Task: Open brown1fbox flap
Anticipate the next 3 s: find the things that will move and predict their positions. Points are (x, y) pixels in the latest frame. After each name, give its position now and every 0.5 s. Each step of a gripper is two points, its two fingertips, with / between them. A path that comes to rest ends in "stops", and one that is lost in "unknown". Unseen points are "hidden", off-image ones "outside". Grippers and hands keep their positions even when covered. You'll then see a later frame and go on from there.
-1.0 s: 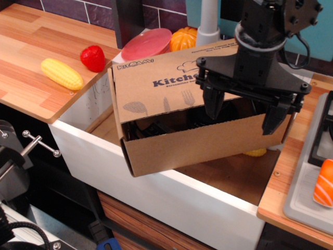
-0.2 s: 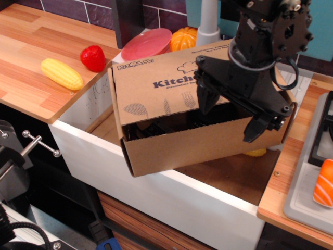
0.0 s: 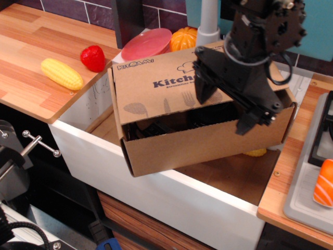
brown cardboard box flap: (194, 78) (194, 78) (194, 76) (192, 58) (183, 26) (179, 20) (175, 13)
black robot gripper: (201, 103)/(239, 134) (197, 85)/(226, 121) (193, 73)/(219, 114) (197, 35)/(217, 76) (188, 0)/(203, 20) outside outside

